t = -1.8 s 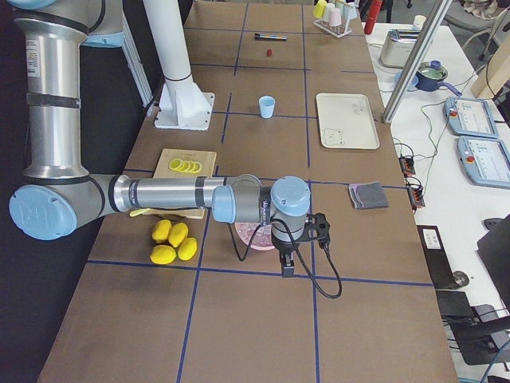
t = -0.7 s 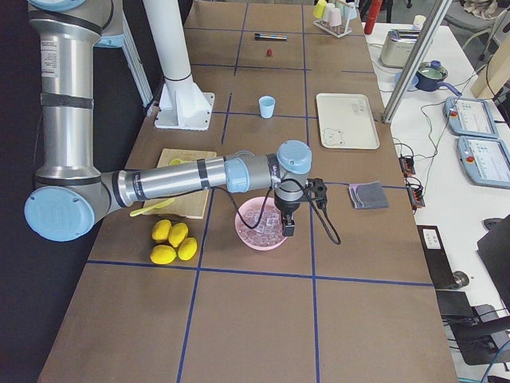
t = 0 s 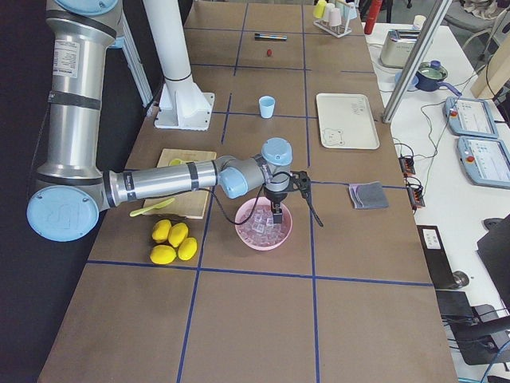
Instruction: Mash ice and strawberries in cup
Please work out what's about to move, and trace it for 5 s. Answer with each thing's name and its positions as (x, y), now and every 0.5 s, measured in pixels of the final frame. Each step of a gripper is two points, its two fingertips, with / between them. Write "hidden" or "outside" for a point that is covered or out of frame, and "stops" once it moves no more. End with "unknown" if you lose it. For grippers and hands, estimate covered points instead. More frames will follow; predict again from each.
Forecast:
clear ice cube: (273, 226) (273, 226) (273, 226) (280, 207) (290, 183) (285, 156) (276, 129) (266, 103) hidden hidden hidden
robot's right gripper: (274, 199)/(277, 221) (269, 210)/(271, 230) (268, 215)/(269, 231) (271, 218)/(271, 224) (286, 184)/(288, 190) (286, 143)/(288, 149) (274, 113)/(275, 118) (264, 95)/(264, 99) (266, 94)/(265, 98) (267, 93)/(266, 101) (271, 94)/(271, 108)

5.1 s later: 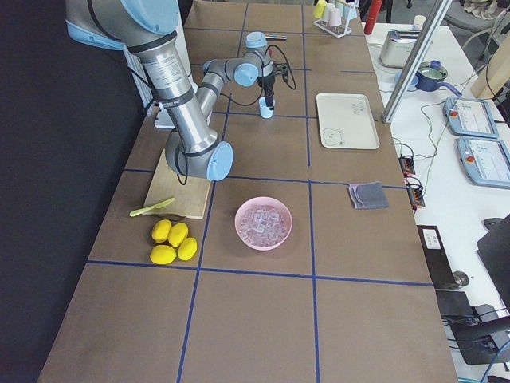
robot's right gripper: (272, 96)/(272, 110) (278, 127)/(280, 142) (271, 167)/(274, 186) (266, 187)/(264, 208) (262, 201)/(255, 218) (256, 210)/(251, 223) (257, 209)/(252, 221) (256, 211)/(252, 223) stops

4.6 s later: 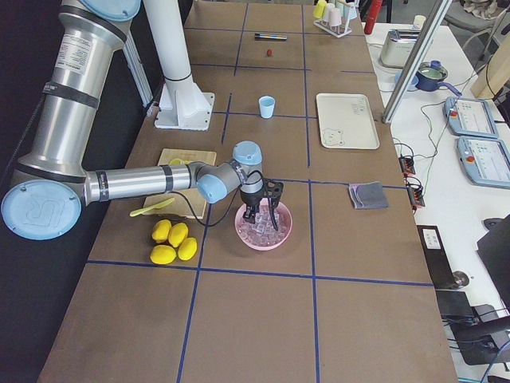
clear ice cube: (253, 220) (253, 220) (253, 220) (257, 207) (269, 180) (278, 141) (276, 116) (273, 103) (269, 91) hidden hidden
robot's right gripper: (257, 212)/(253, 223) (258, 213)/(255, 224) (258, 216)/(256, 222) (261, 207)/(259, 212) (271, 177)/(272, 183) (281, 138)/(282, 142) (275, 101)/(275, 105) (273, 90)/(272, 94) (269, 91)/(269, 94) (266, 91)/(264, 99) (272, 89)/(270, 101)

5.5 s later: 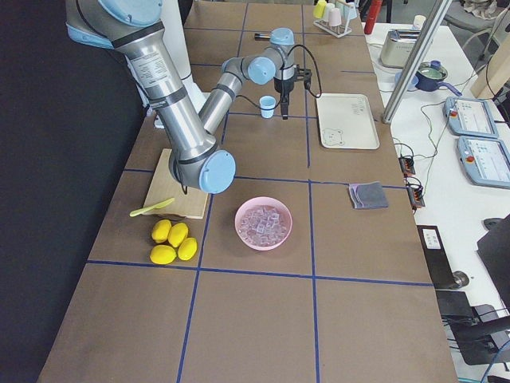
clear ice cube: (261, 229) (261, 229) (261, 229) (261, 229) (261, 229) (261, 229) (267, 219) (278, 205) (276, 169) (274, 133) (272, 97)
robot's right gripper: (286, 104)/(285, 118) (284, 143)/(285, 161) (273, 181)/(275, 201) (268, 210)/(270, 229) (263, 218)/(265, 234) (261, 220)/(262, 233) (261, 225)/(262, 230) (277, 201)/(278, 206) (291, 155)/(291, 160) (283, 113)/(282, 116) (274, 92)/(273, 95)

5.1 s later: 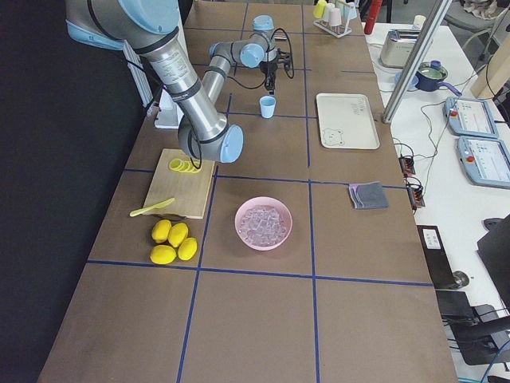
robot's left gripper: outside outside outside outside outside outside outside outside outside/(282, 3) (280, 16)/(277, 22) (274, 34)/(271, 42)
robot's right gripper: (273, 91)/(272, 95) (268, 94)/(267, 97) (268, 91)/(265, 100) (271, 87)/(268, 99) (294, 95)/(291, 108) (310, 130)/(312, 146) (307, 175)/(314, 197) (278, 225)/(285, 252) (263, 239)/(267, 267) stops

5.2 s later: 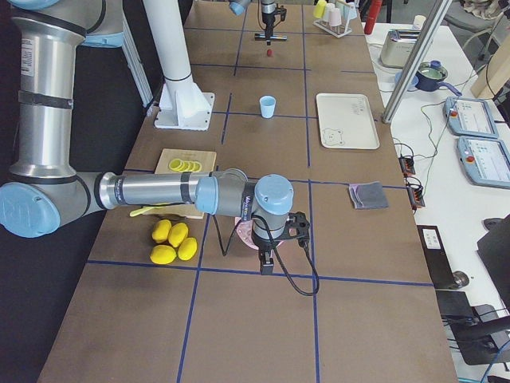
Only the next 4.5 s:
robot's left gripper: (272, 40)/(269, 47) (271, 47)/(268, 54) (270, 51)/(267, 57) (269, 54)/(267, 58) (271, 54)/(270, 56) (276, 55)/(275, 57) (267, 74)/(266, 77) (267, 88)/(266, 91) (266, 84)/(266, 93) (270, 73)/(267, 83)

